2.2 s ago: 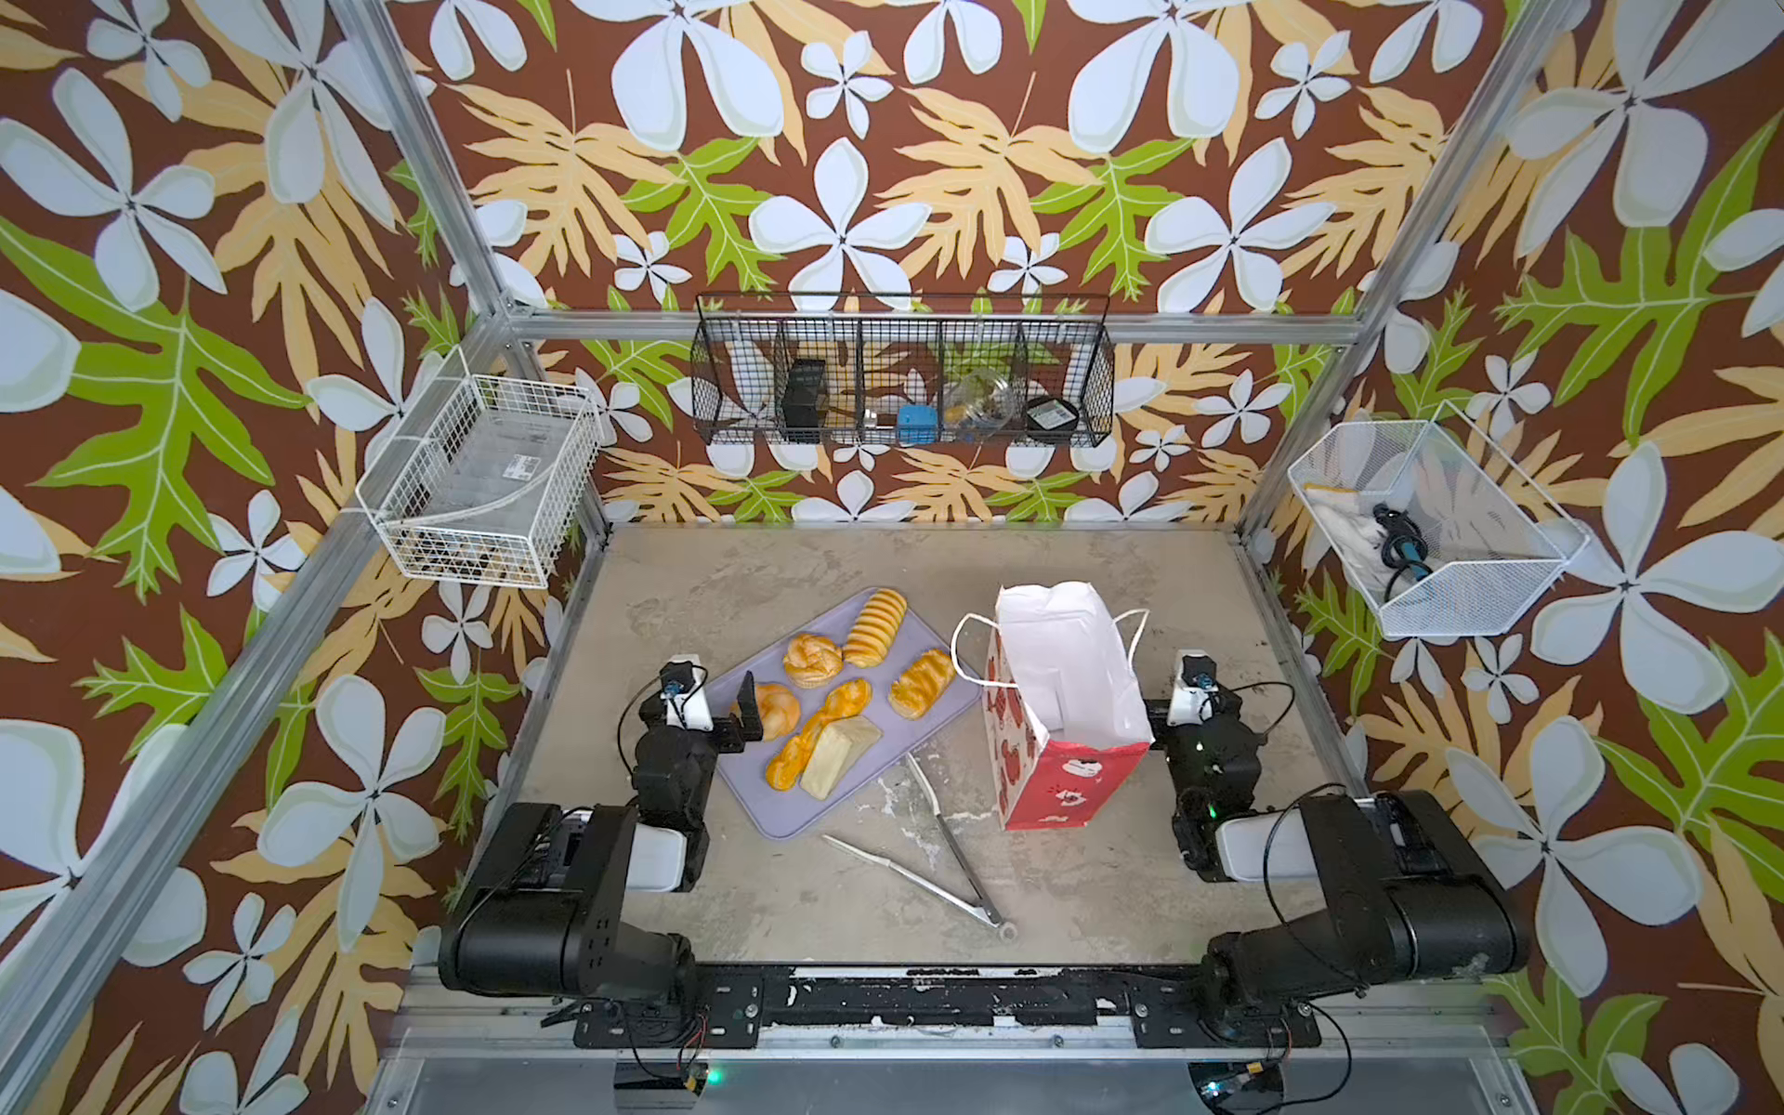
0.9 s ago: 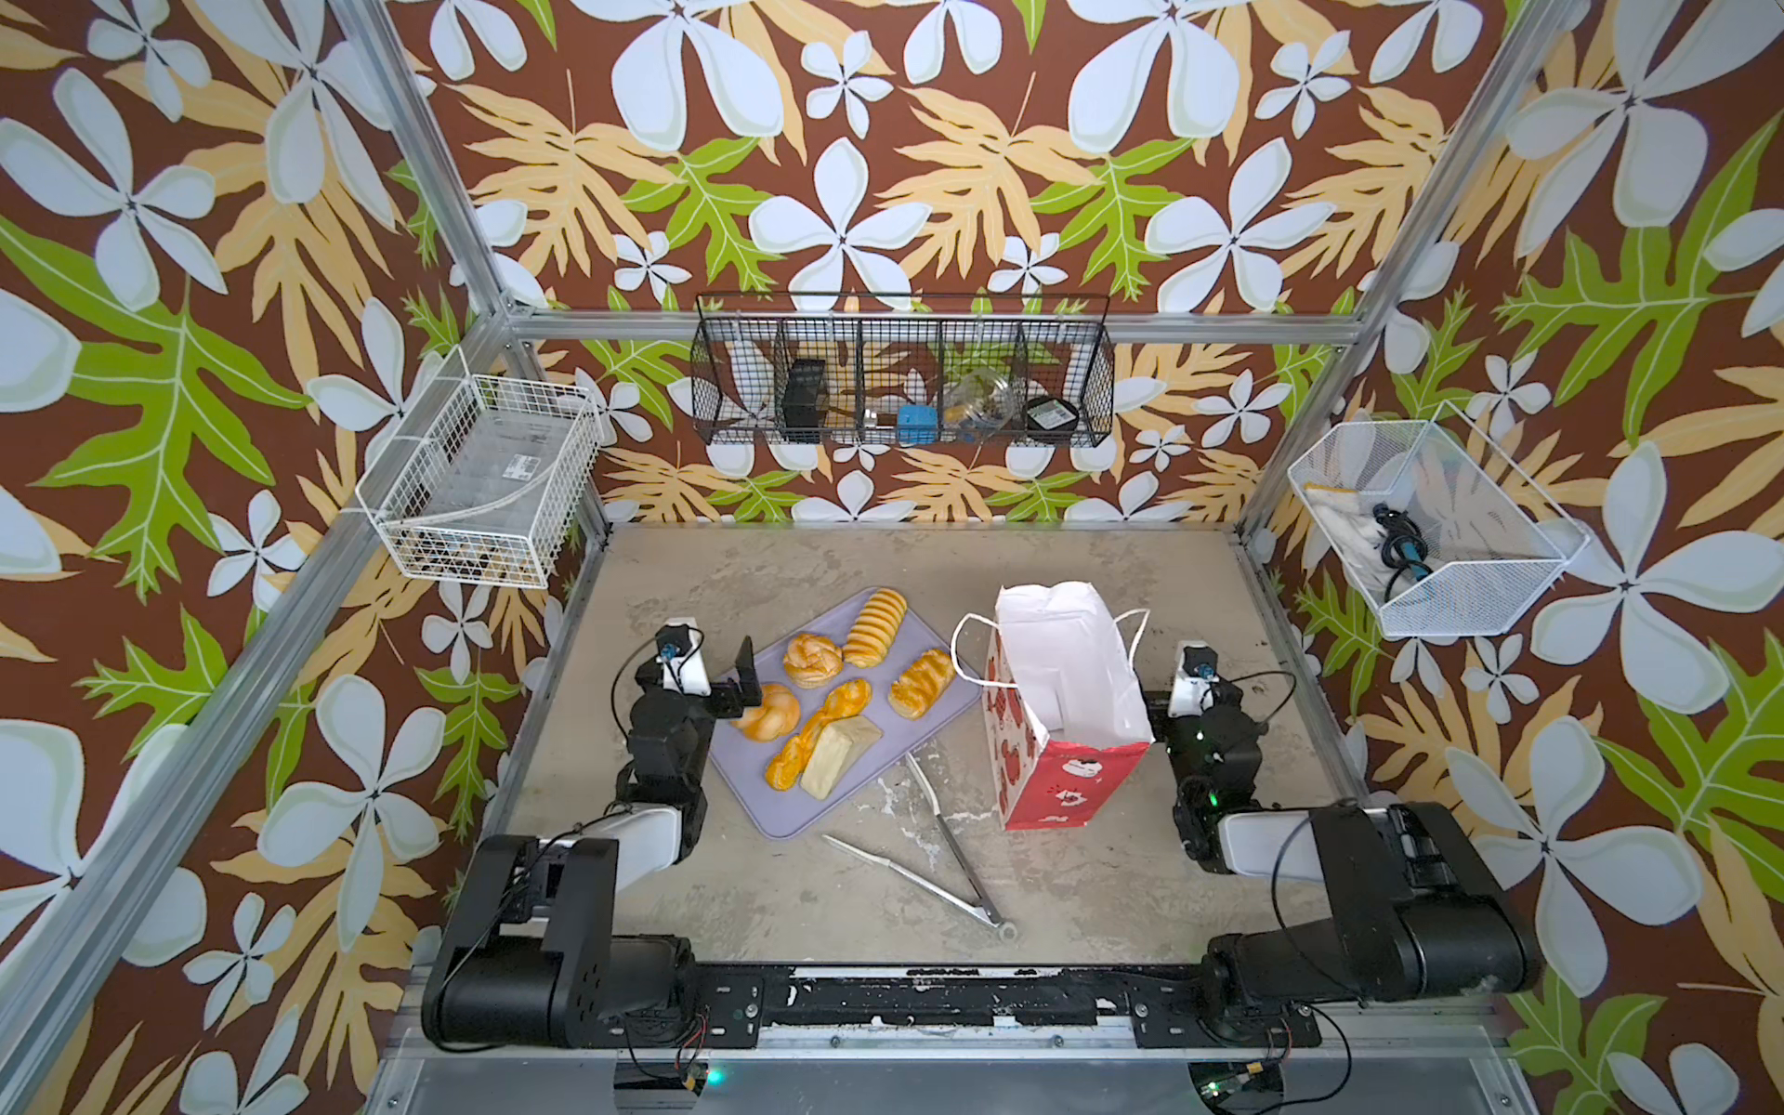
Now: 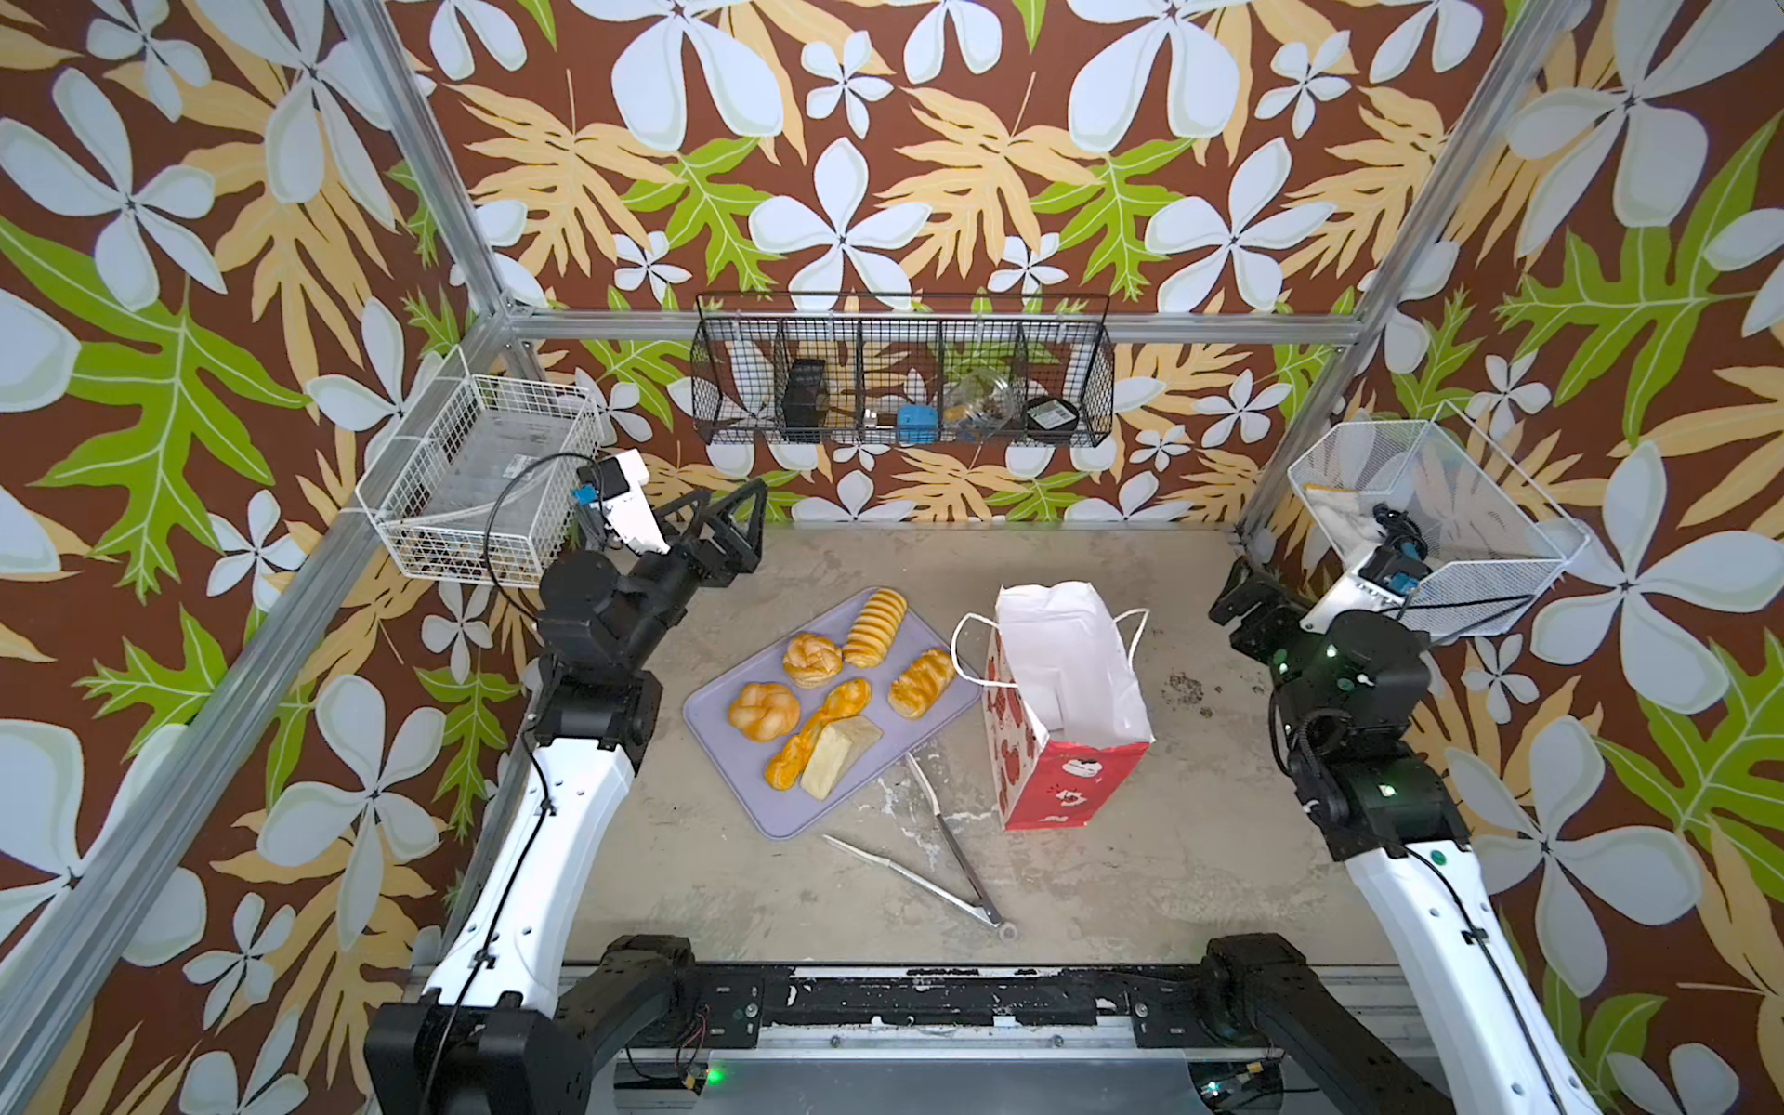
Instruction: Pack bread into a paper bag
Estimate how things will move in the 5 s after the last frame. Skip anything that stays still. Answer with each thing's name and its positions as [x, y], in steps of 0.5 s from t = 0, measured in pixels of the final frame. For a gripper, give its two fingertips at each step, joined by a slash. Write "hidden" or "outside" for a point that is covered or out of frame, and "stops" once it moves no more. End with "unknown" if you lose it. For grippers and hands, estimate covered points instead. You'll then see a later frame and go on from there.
red and white paper bag: [1065, 708] [1065, 708] [1065, 708] [1065, 708] [1065, 708] [1065, 708] [1076, 676] [1077, 641] [1071, 623] stops
left gripper: [764, 482]/[758, 488] [764, 516]/[758, 521] [750, 560]/[745, 563] [754, 593]/[748, 596] [759, 591]/[753, 594] [763, 593]/[757, 596] [762, 588]/[756, 591] [760, 584]/[754, 587] [757, 575]/[752, 578] stops
right gripper: [1240, 557]/[1226, 588] [1104, 588]/[1182, 566] [881, 825]/[932, 780] [926, 889]/[967, 856] [939, 890]/[975, 859] [1004, 896]/[1027, 877] [1027, 853]/[1046, 836] [1015, 806]/[1036, 789] [978, 830]/[1010, 805] [943, 909]/[991, 872] [938, 896]/[978, 864]

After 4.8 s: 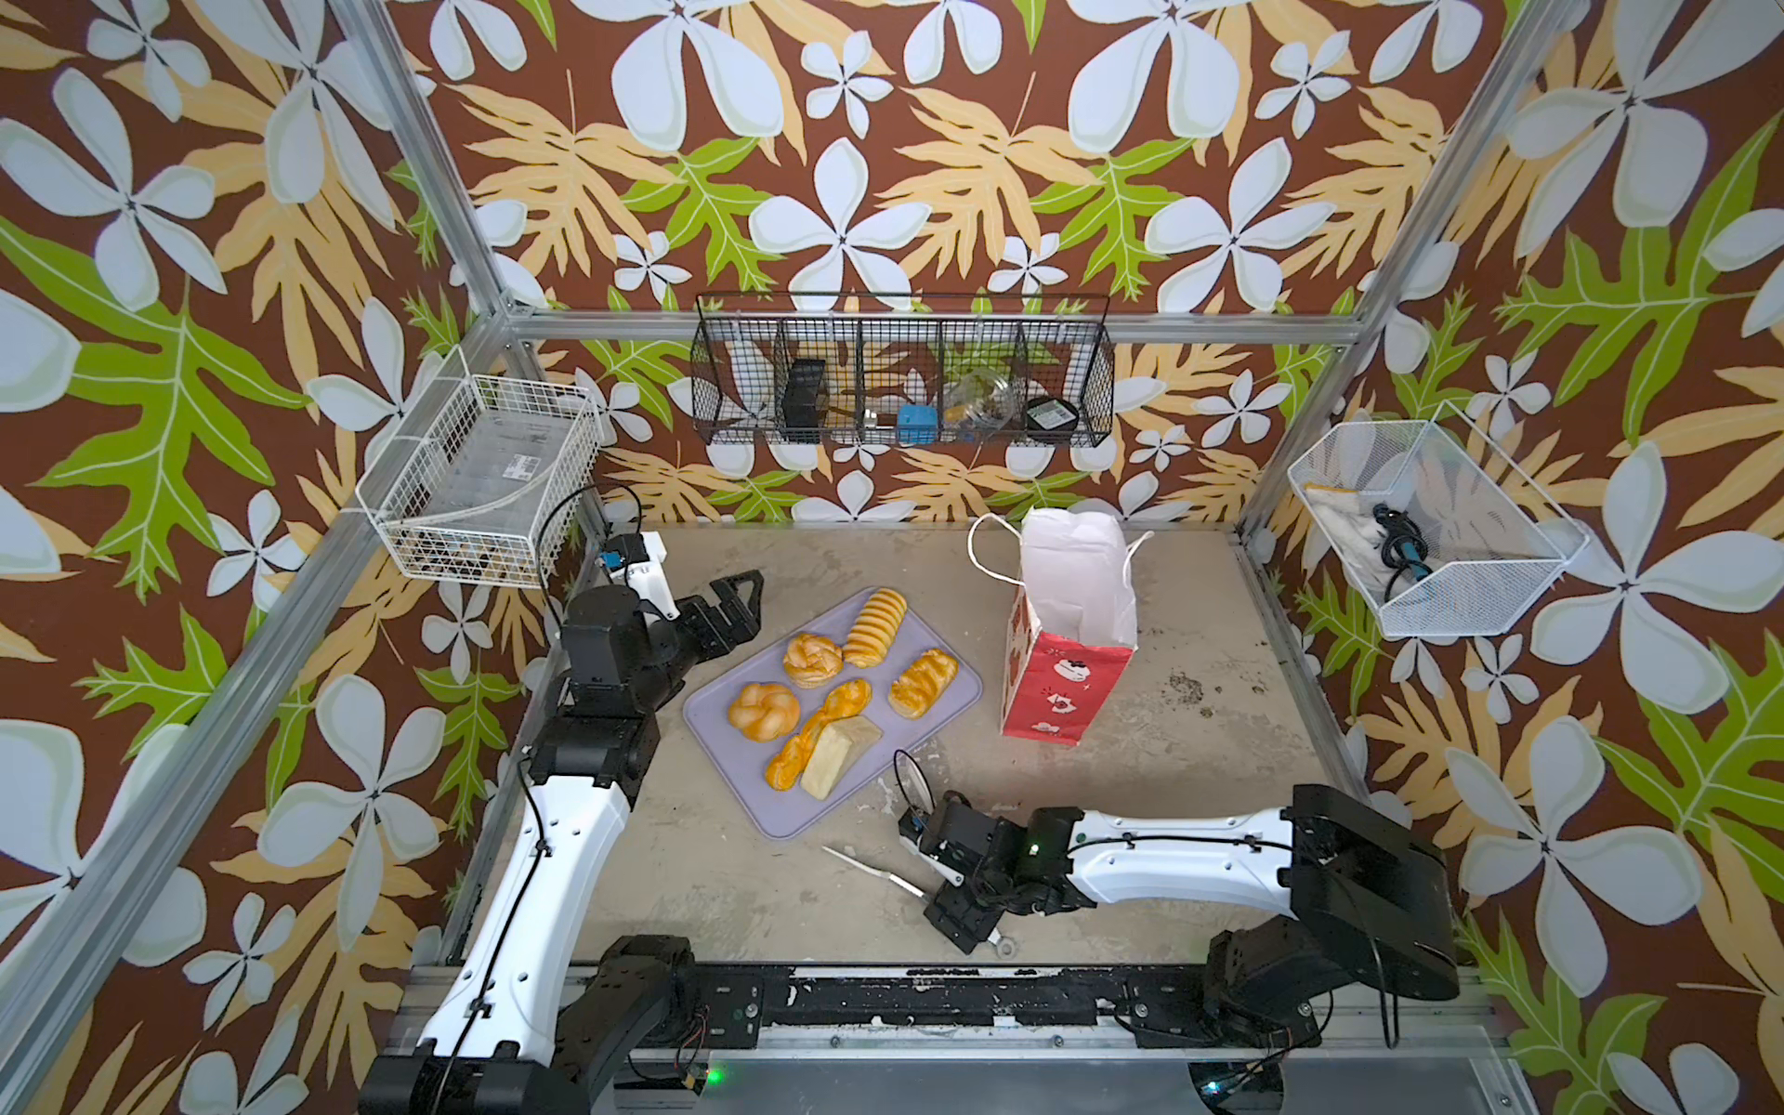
metal tongs: [934, 864] [924, 816] [947, 772] [961, 750] [956, 741] [940, 745] [931, 711] [1054, 630] [1103, 656] [1118, 658] [1054, 667]
short braided bread: [920, 680] [920, 680] [920, 680] [920, 678] [920, 674] [899, 670] [878, 622] [1015, 512] [1076, 546] [1070, 587] [1049, 612]
right gripper: [937, 917]/[984, 881] [941, 865]/[970, 839] [964, 821]/[990, 802] [975, 800]/[1003, 784] [970, 791]/[998, 775] [965, 794]/[988, 775] [960, 766]/[983, 748] [1075, 708]/[1102, 696] [1116, 726]/[1144, 715] [1125, 722]/[1153, 711] [1071, 726]/[1097, 712]

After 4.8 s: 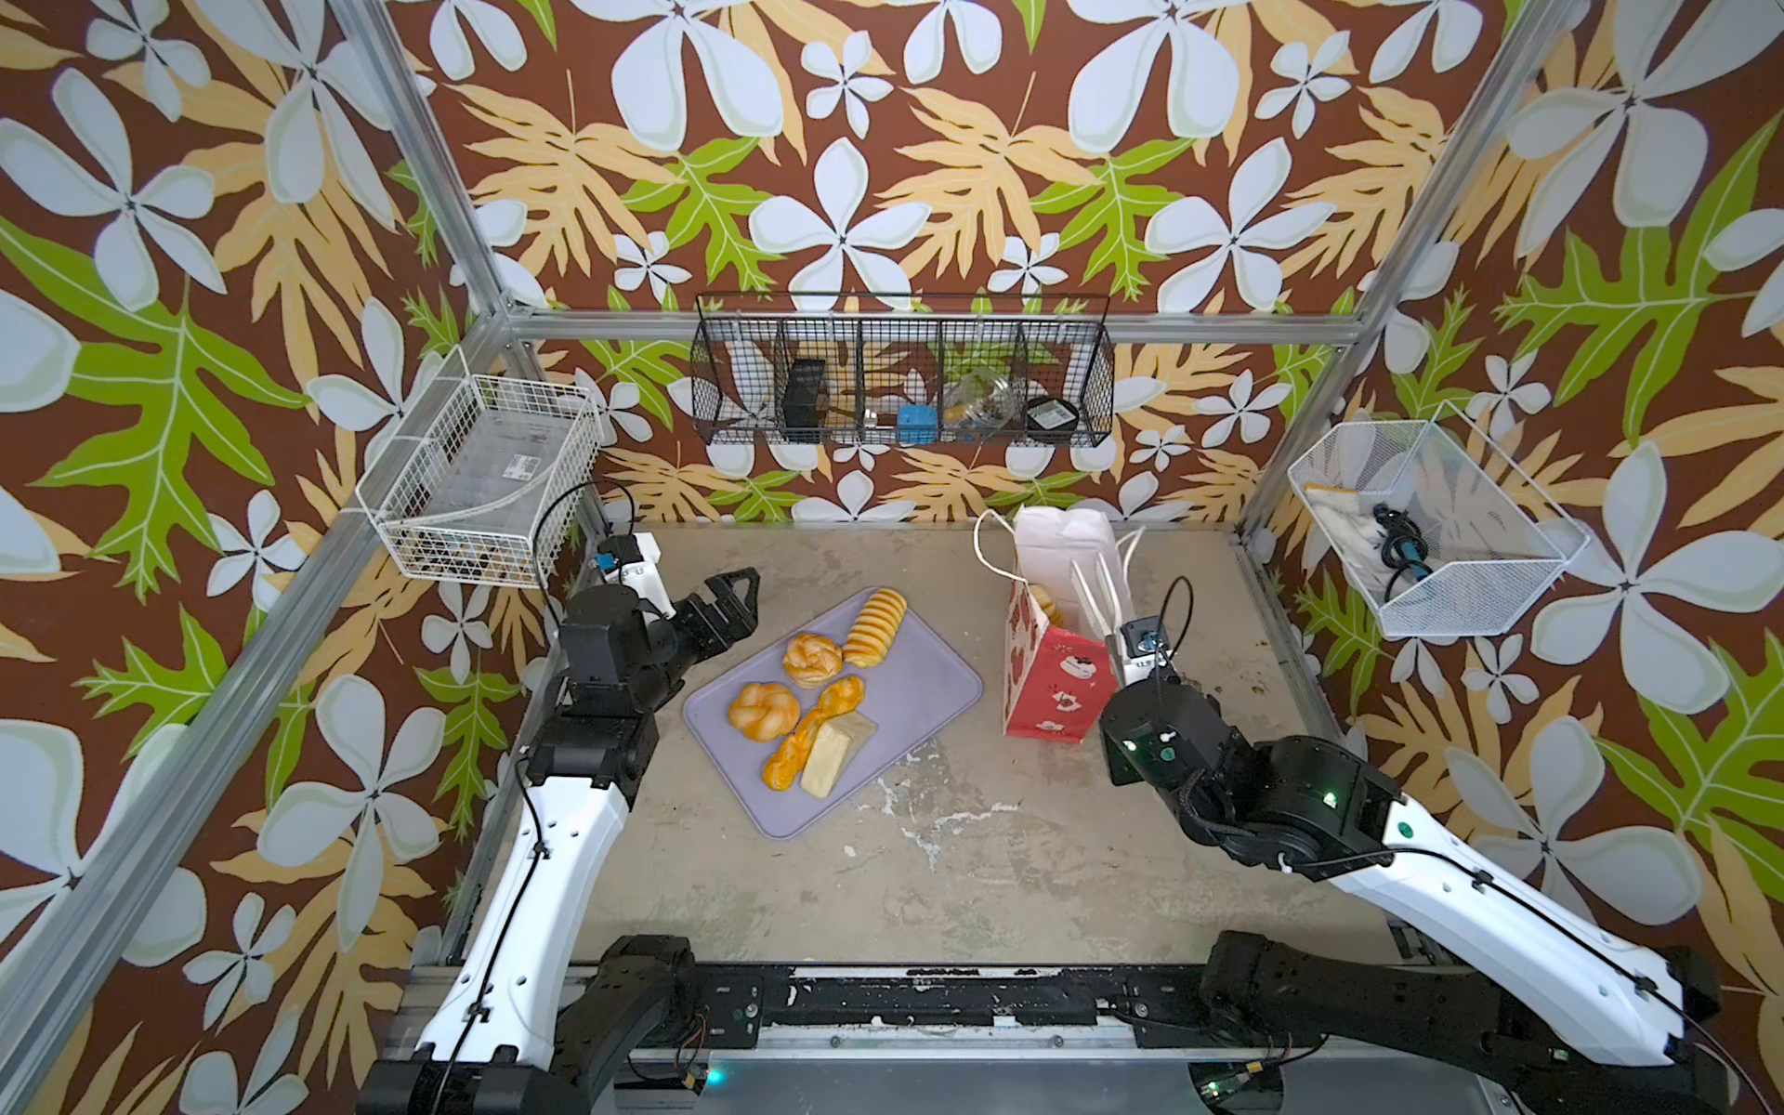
metal tongs: [1121, 649] [955, 693] [888, 729] [887, 760] [886, 780] [924, 752] [914, 753] [886, 766] [891, 770] [927, 724] [922, 687]
pale sandwich bread wedge: [836, 755] [836, 755] [836, 755] [834, 755] [826, 757] [834, 763] [836, 764] [835, 764] [844, 757] [877, 694] [861, 652]
right gripper: [1126, 711]/[1154, 700] [989, 749]/[1011, 732] [930, 778]/[950, 757] [924, 801]/[944, 778] [916, 817]/[936, 795] [948, 794]/[967, 775] [941, 793]/[964, 769] [918, 802]/[942, 776] [921, 807]/[942, 785] [946, 770]/[967, 753] [943, 742]/[965, 724]

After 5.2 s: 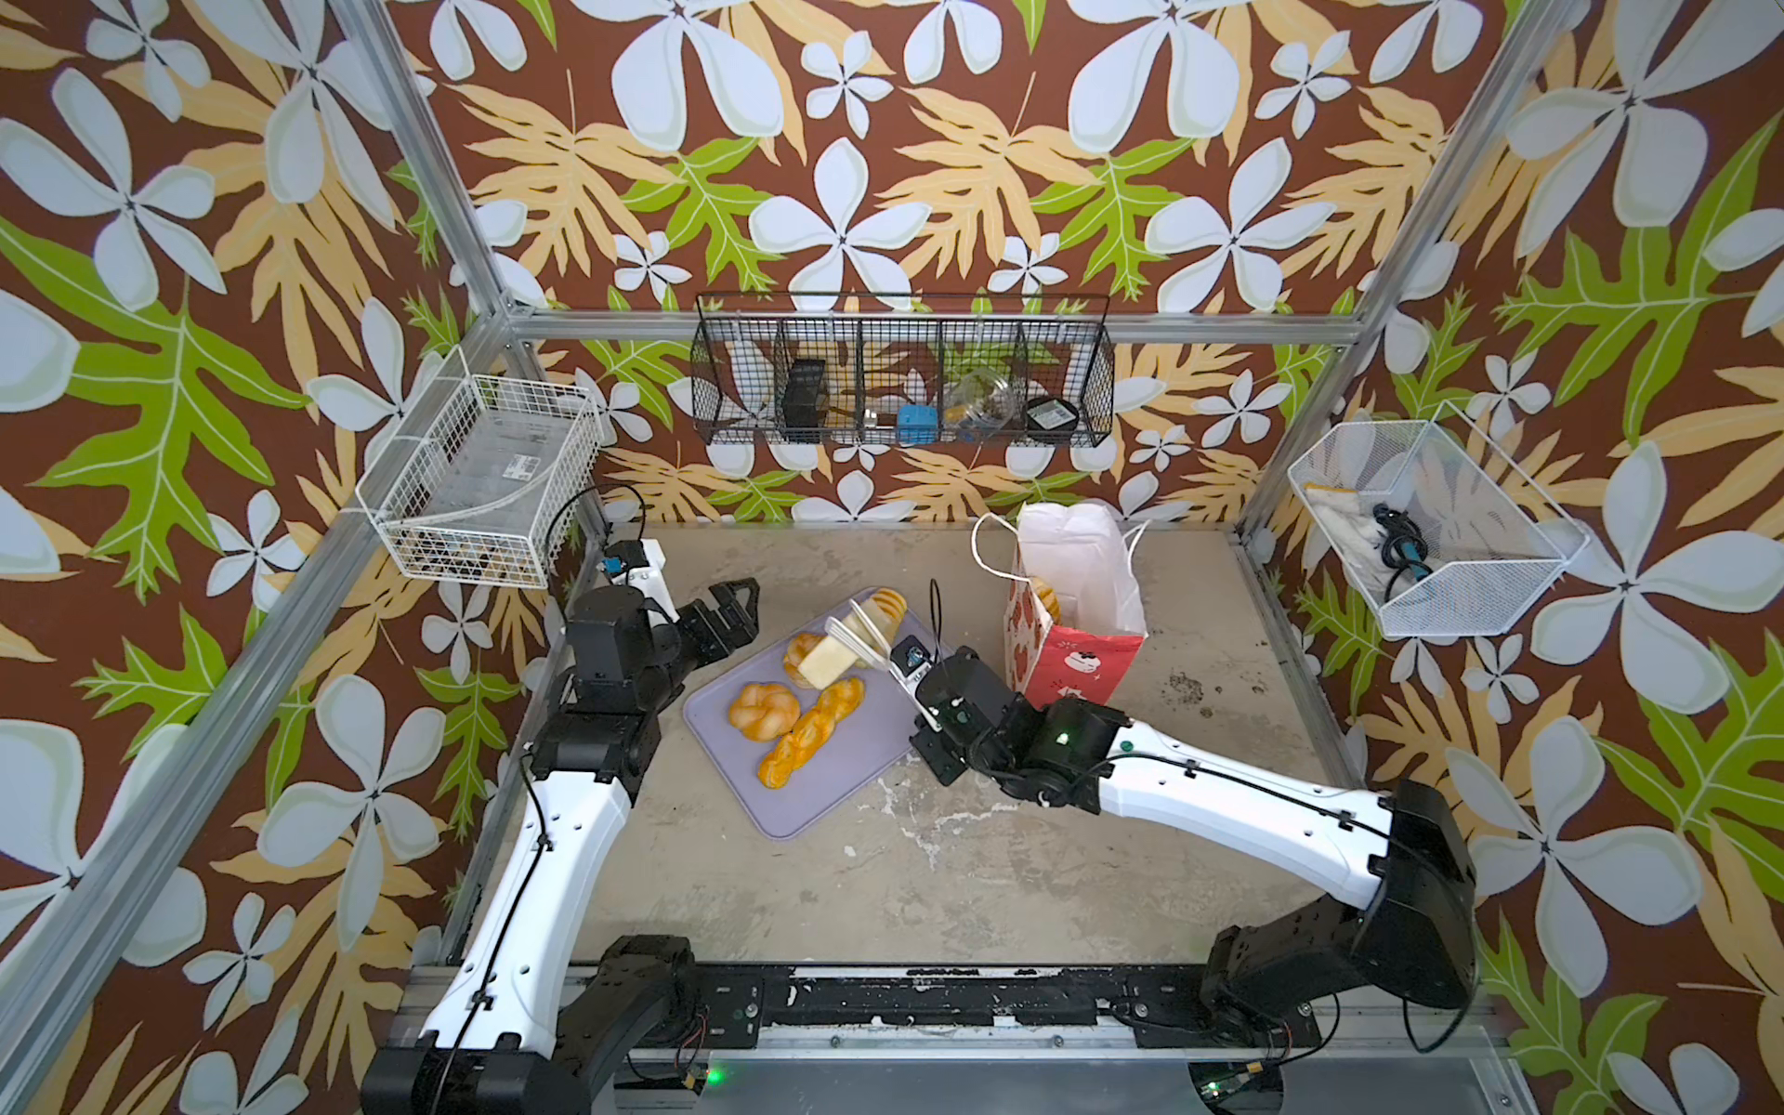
metal tongs: [909, 683] [1016, 597] [1112, 606] [1118, 616] [1121, 615] [1062, 637] [916, 698] [879, 734] [855, 686] [851, 688] [887, 669]
pale sandwich bread wedge: [839, 649] [952, 533] [1072, 535] [1084, 550] [1093, 552] hidden hidden hidden hidden hidden hidden
small round bun: [811, 658] [811, 658] [811, 658] [811, 658] [811, 658] [811, 658] [811, 658] [811, 658] [811, 658] [806, 660] [836, 631]
right gripper: [934, 739]/[956, 719] [1030, 679]/[1059, 665] [1108, 685]/[1139, 677] [1112, 691]/[1143, 682] [1111, 688]/[1146, 679] [1066, 705]/[1099, 694] [958, 755]/[981, 736] [912, 776]/[934, 755] [880, 730]/[907, 705] [876, 726]/[897, 705] [908, 714]/[929, 696]

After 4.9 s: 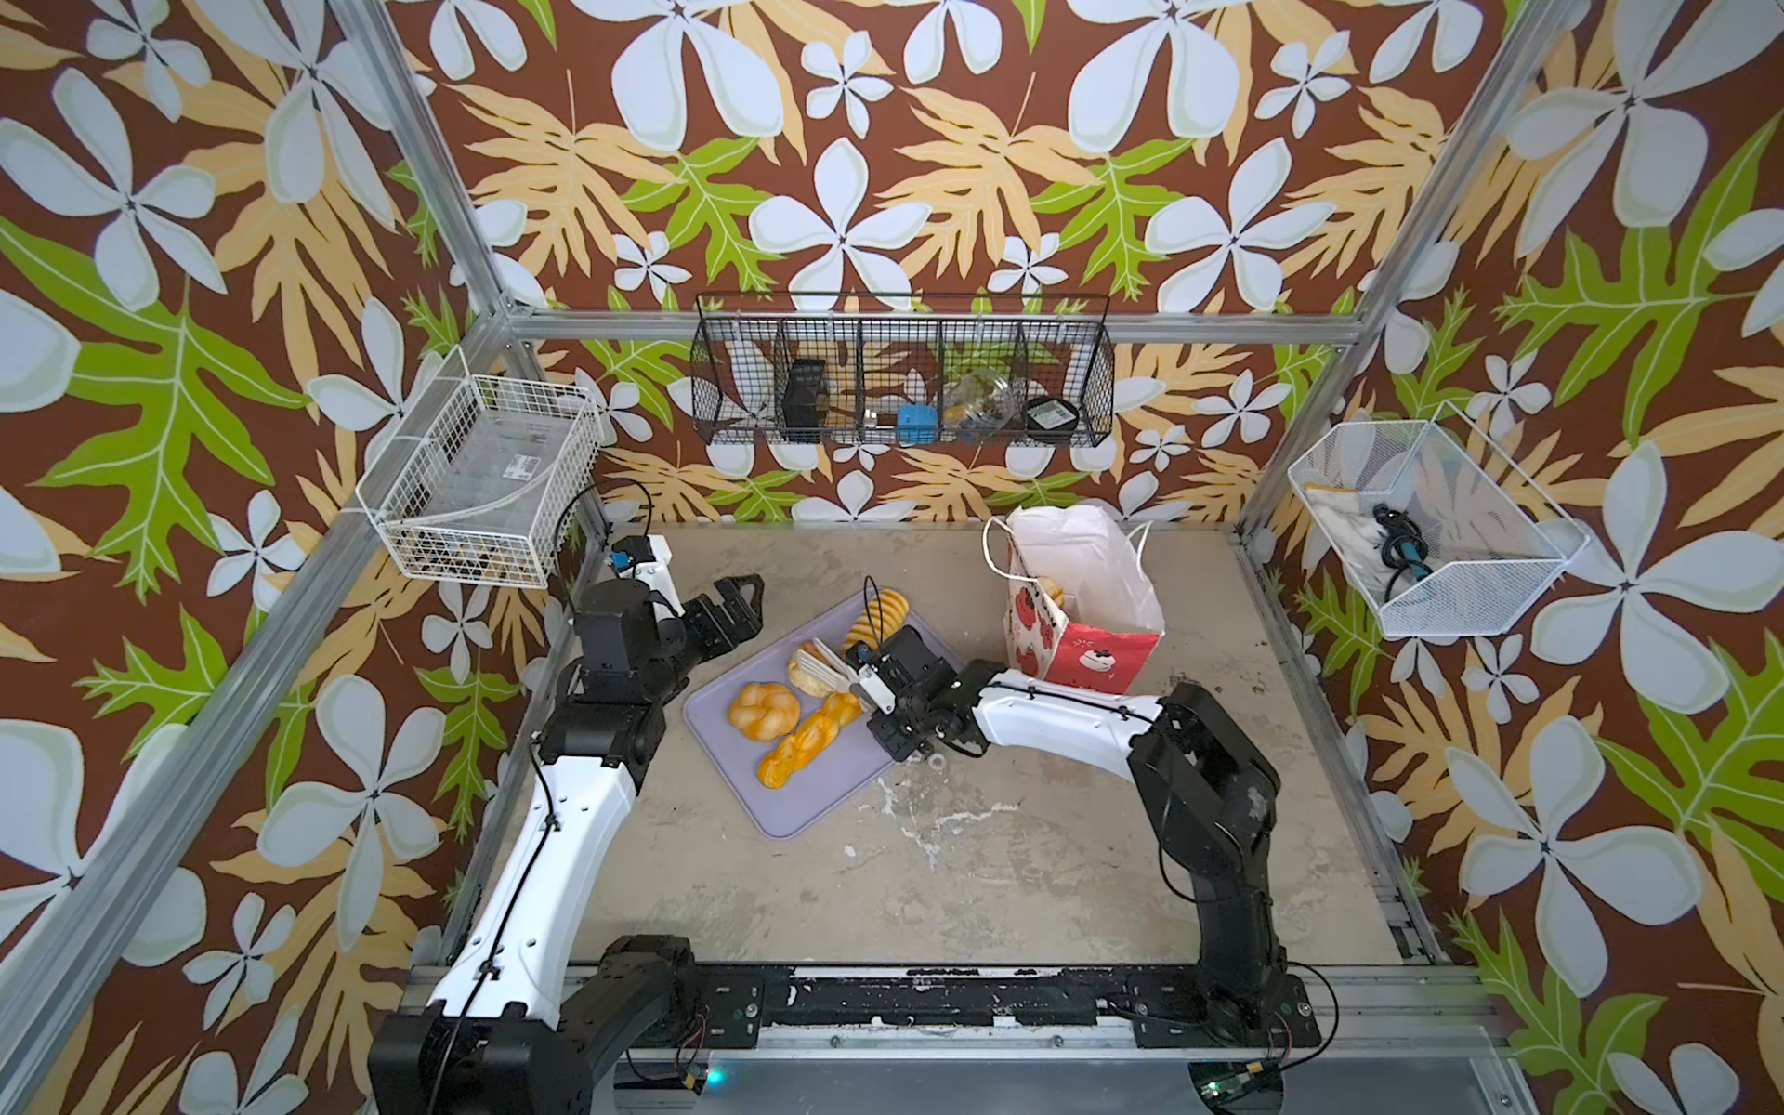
metal tongs: [864, 694] [980, 566] [1084, 579] [1111, 595] [1078, 587] [928, 702] [910, 681] [911, 677] [895, 672] [926, 694] [1031, 589]
small round bun: [814, 666] [925, 490] [1044, 499] hidden hidden hidden hidden hidden hidden hidden hidden
ridged striped bread loaf: [875, 627] [875, 627] [875, 627] [875, 627] [875, 627] [875, 627] [875, 627] [875, 627] [870, 624] [884, 638] [1001, 479]
right gripper: [886, 730]/[906, 711] [996, 649]/[1022, 634] [1084, 660]/[1114, 650] [1106, 668]/[1143, 658] [1083, 661]/[1113, 652] [952, 749]/[973, 731] [923, 725]/[953, 703] [923, 714]/[951, 692] [906, 711]/[931, 691] [942, 733]/[964, 716] [1046, 665]/[1074, 653]

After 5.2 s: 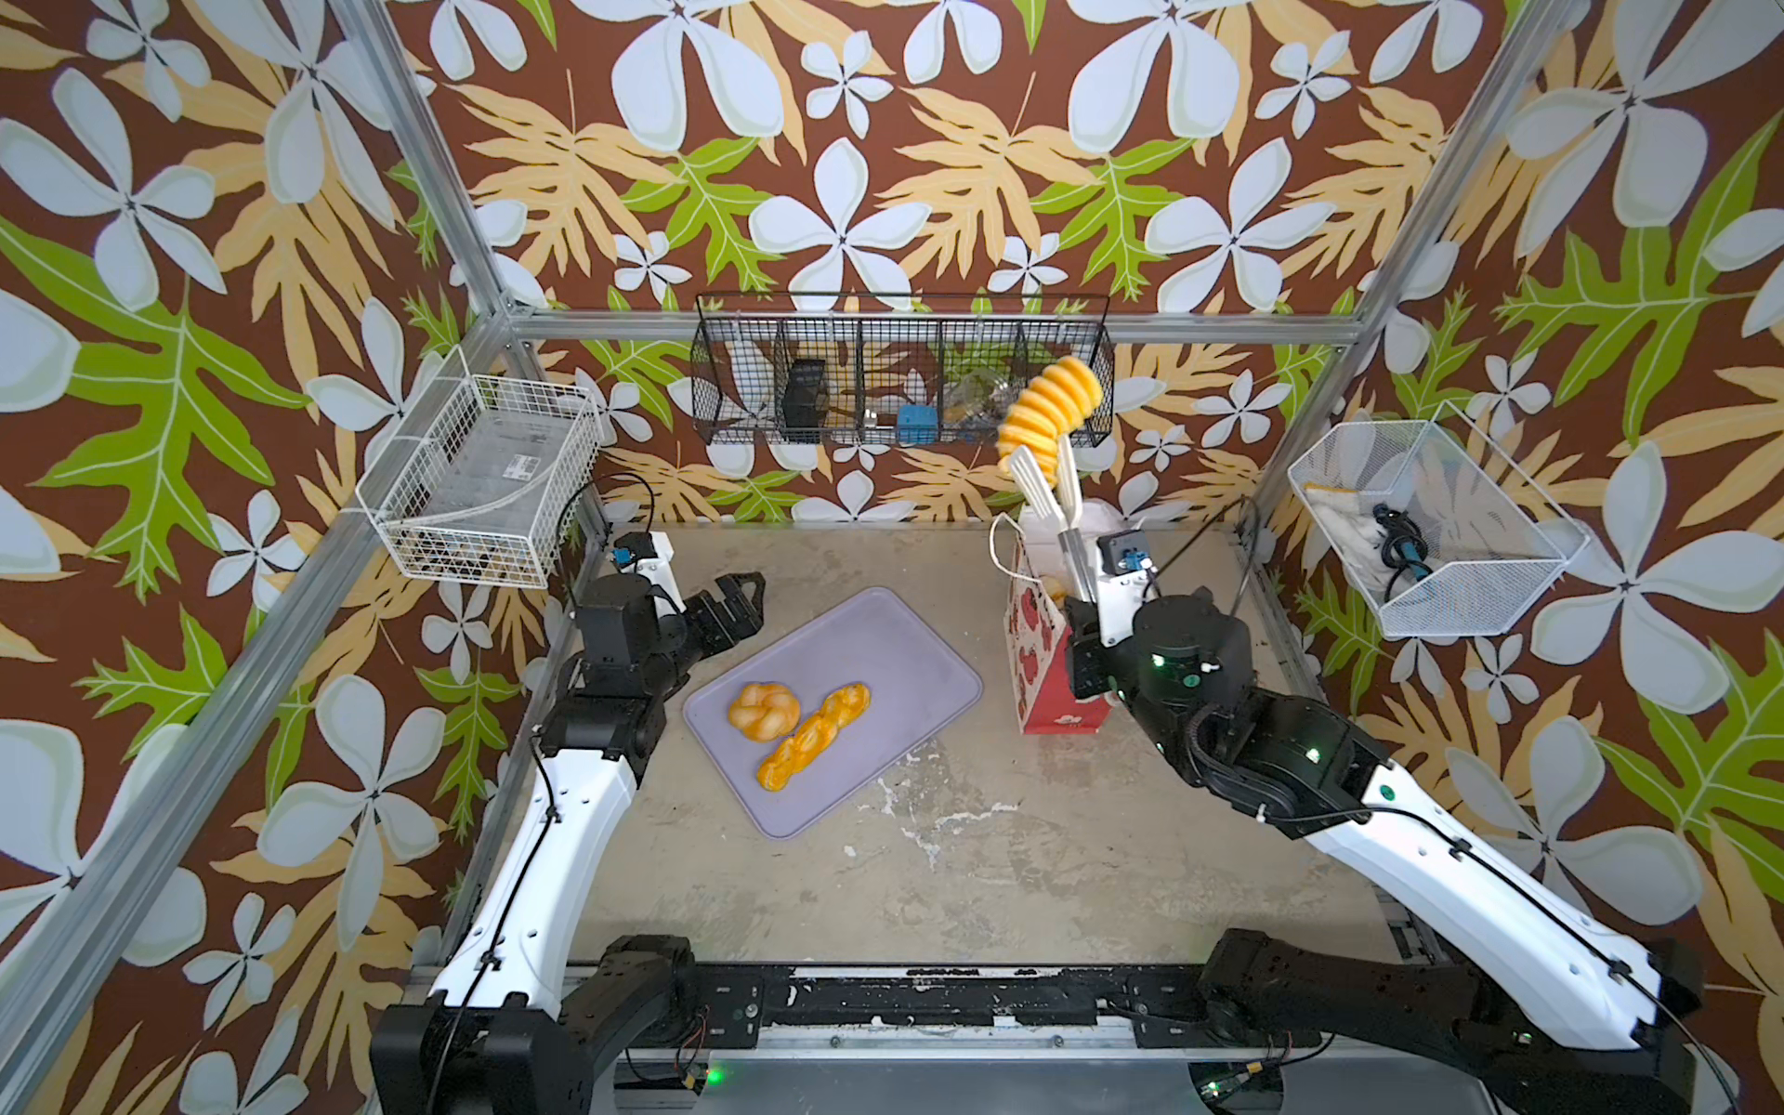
metal tongs: [1073, 546] [1115, 622] [1122, 638] [1124, 634] [1099, 631] [913, 686] [832, 740] [820, 732] [847, 673] [927, 600] [1109, 560]
ridged striped bread loaf: [1048, 415] [1096, 505] [1104, 538] [1109, 546] hidden hidden hidden hidden hidden hidden hidden
knotted round bun: [764, 711] [764, 711] [764, 711] [764, 711] [764, 711] [764, 711] [763, 711] [757, 711] [785, 633] [867, 531] [1070, 460]
right gripper: [1087, 638]/[1118, 627] [1121, 700]/[1151, 689] [1122, 714]/[1155, 702] [1123, 710]/[1157, 699] [1107, 708]/[1134, 696] [955, 749]/[978, 728] [870, 779]/[897, 749] [855, 767]/[873, 745] [881, 722]/[902, 704] [954, 673]/[980, 658] [1112, 655]/[1143, 647]

